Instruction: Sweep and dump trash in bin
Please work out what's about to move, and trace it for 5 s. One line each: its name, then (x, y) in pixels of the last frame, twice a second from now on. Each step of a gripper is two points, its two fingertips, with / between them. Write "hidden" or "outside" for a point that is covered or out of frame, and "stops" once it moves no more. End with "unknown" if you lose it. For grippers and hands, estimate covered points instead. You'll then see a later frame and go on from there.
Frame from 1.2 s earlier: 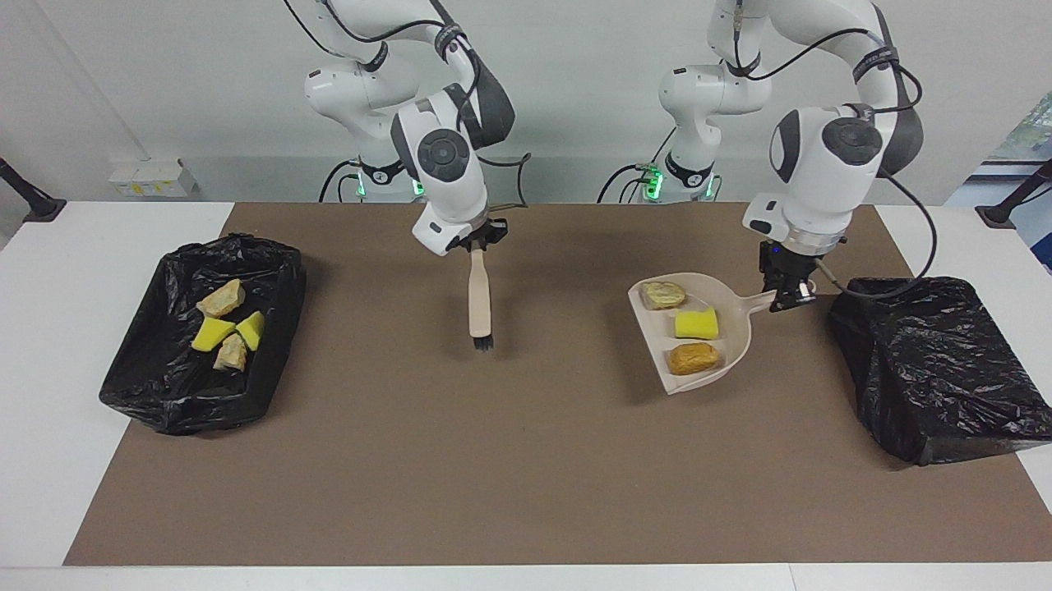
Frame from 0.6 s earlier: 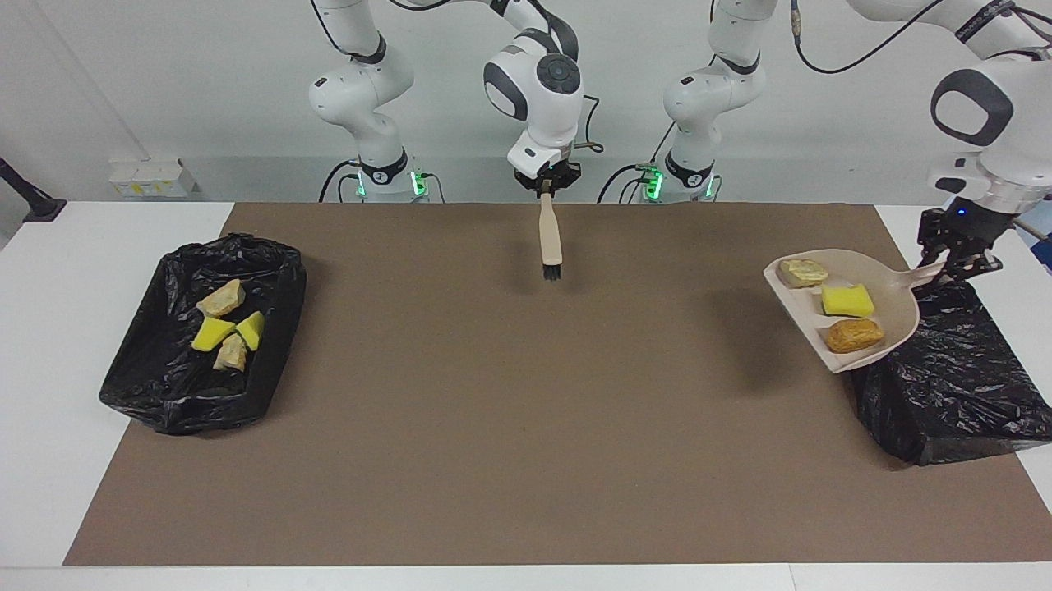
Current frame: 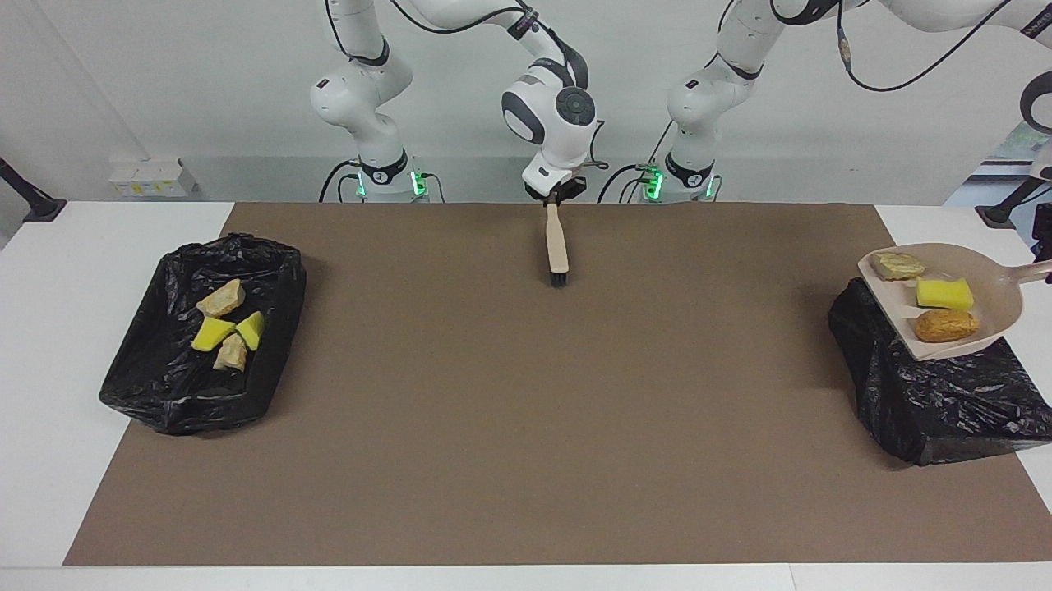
beige dustpan: (948, 297) (990, 313) (999, 321) (1006, 299) (917, 302) (733, 327) (624, 366) (578, 387) (568, 399) stops
pale tan food scrap: (899, 264) (936, 280) (891, 295) (895, 301) stops
yellow sponge piece: (944, 292) (969, 307) (913, 323) (924, 335) (930, 341) stops
orange-brown bread piece: (945, 325) (972, 339) (935, 362) (912, 354) (901, 350) stops
robot's left gripper: (1039, 265)/(1050, 278) outside outside outside outside (802, 279)/(811, 292) (679, 313)/(690, 323) (596, 316)/(610, 321) (565, 332)/(580, 332) (593, 331)/(633, 330) (709, 311)/(757, 308)
robot's right gripper: (546, 205)/(557, 205) (539, 207)/(569, 207) (497, 238)/(541, 238) (408, 260)/(458, 256) (298, 269)/(352, 265) (255, 262)/(310, 261) (234, 224)/(289, 224) (228, 210)/(284, 212) (219, 210)/(277, 212) (222, 216)/(280, 218) (235, 217)/(293, 219)

